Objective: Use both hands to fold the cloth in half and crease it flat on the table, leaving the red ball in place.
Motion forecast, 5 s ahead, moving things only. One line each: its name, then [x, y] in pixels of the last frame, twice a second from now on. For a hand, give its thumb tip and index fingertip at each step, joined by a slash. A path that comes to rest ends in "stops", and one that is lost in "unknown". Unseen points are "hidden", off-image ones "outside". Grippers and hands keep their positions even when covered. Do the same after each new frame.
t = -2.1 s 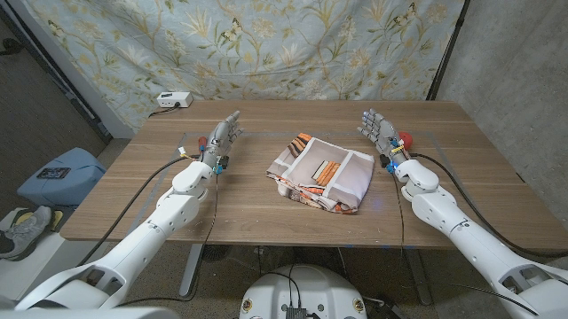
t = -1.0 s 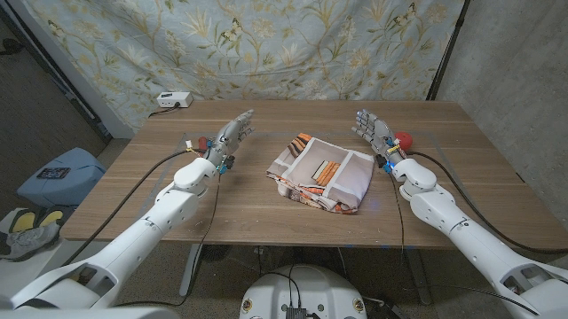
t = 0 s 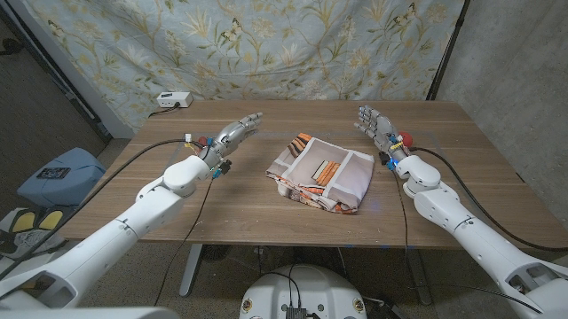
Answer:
left robot hand: [254, 121]/[262, 113] [259, 131]/[266, 122] [265, 139]/[273, 128] [275, 147]/[283, 135] [270, 157]/[279, 144] [268, 165]/[278, 154] [270, 168]/[280, 160] [270, 168]/[279, 163] [271, 168]/[278, 167] stops
right robot hand: [368, 113]/[361, 107] [369, 112]/[362, 106] [369, 110]/[361, 105] [372, 110]/[364, 105] [375, 111]/[367, 105] [377, 111]/[369, 104] [379, 110]/[371, 104] [381, 112]/[374, 105] [383, 112]/[376, 105] [383, 112]/[376, 105] [378, 117]/[373, 110]

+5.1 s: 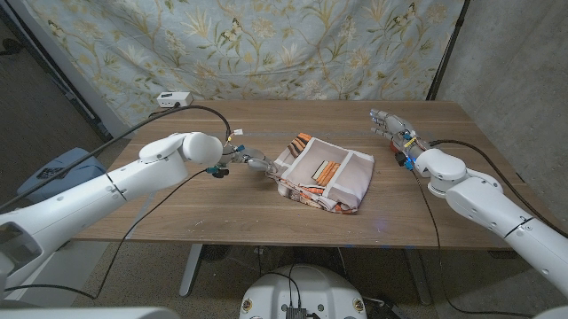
left robot hand: [272, 168]/[278, 170] [273, 169]/[278, 170] [274, 170]/[280, 171] [276, 170]/[281, 171] [277, 170]/[282, 171] [278, 169]/[283, 171] [279, 169]/[283, 171] [282, 170]/[285, 172] [284, 170]/[287, 173] stops
right robot hand: [377, 118]/[372, 111] [373, 124]/[365, 117] [370, 130]/[362, 125] [370, 135]/[360, 132] [372, 140]/[359, 136] [373, 145]/[358, 141] [374, 151]/[358, 145] [372, 158]/[359, 149] [371, 160]/[358, 151] [370, 160]/[356, 153] [368, 160]/[354, 154]

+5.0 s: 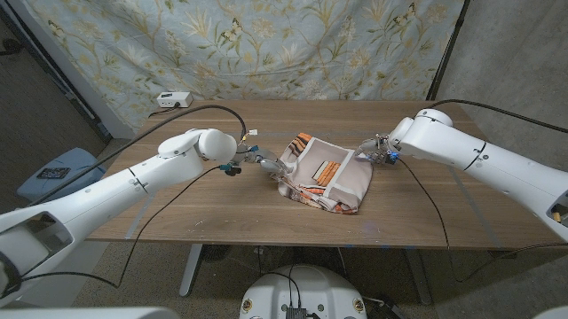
right robot hand: [368, 160]/[354, 154] [364, 160]/[352, 155] [359, 160]/[350, 156] [355, 159]/[347, 156] [351, 158]/[345, 154] [350, 157]/[344, 153] [350, 156]/[345, 153] [349, 154]/[344, 152] [347, 152]/[343, 149] [343, 147]/[339, 144] [335, 144]/[332, 141]

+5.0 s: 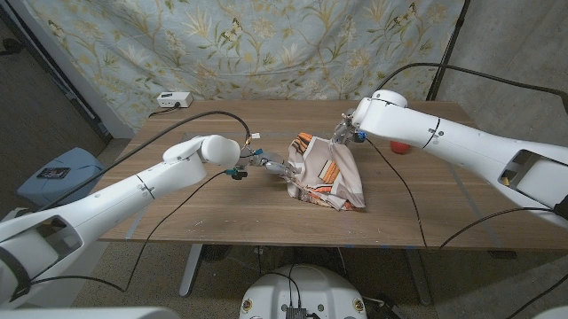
pink and orange patterned cloth: [325, 172] [323, 170] [322, 168] [321, 168] [320, 166] [316, 164] [312, 164] [309, 164] [307, 165] stops
right robot hand: [335, 144]/[332, 141] [329, 140]/[325, 138] [324, 137]/[320, 135] [323, 136]/[319, 133] [319, 133]/[316, 130] [315, 128]/[312, 126] [309, 127]/[305, 125] [303, 128]/[298, 126] [296, 130]/[292, 127] [289, 131]/[285, 128] [284, 136]/[279, 133]

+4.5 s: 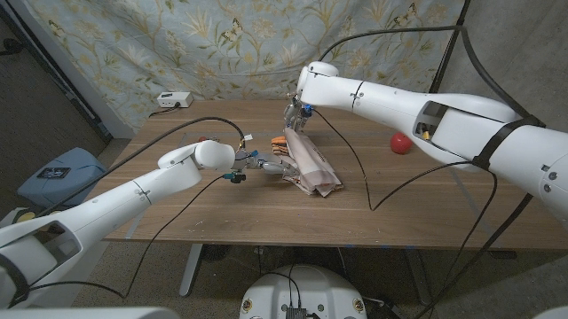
left robot hand: [290, 172]/[297, 173] [288, 171]/[296, 173] [287, 171]/[294, 174] [281, 167]/[289, 171] [280, 163]/[289, 167] [280, 162]/[293, 167] [282, 160]/[295, 164] [283, 157]/[297, 162] [286, 155]/[301, 160] [296, 153]/[311, 158] [294, 160]/[308, 166]
right robot hand: [289, 131]/[285, 128] [284, 136]/[279, 133] [278, 141]/[272, 138] [278, 144]/[272, 141] [279, 144]/[271, 142] [279, 144]/[263, 140] [278, 143]/[261, 137] [278, 141]/[259, 134] [279, 139]/[258, 131] [283, 136]/[264, 128] [284, 133]/[266, 125]

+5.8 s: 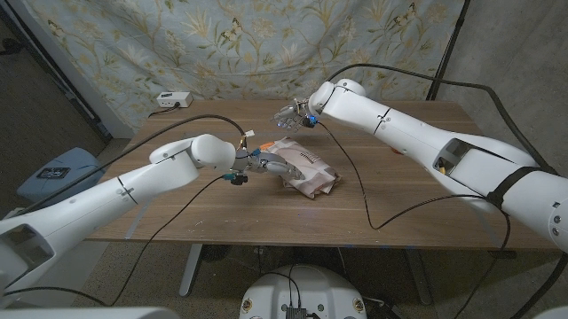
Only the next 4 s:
right robot hand: [286, 128]/[271, 120] [286, 132]/[270, 125] [287, 138]/[271, 132] [288, 143]/[273, 138] [289, 146]/[274, 141] [290, 144]/[275, 138] [296, 142]/[280, 135] [303, 147]/[288, 140] [311, 155]/[297, 148]

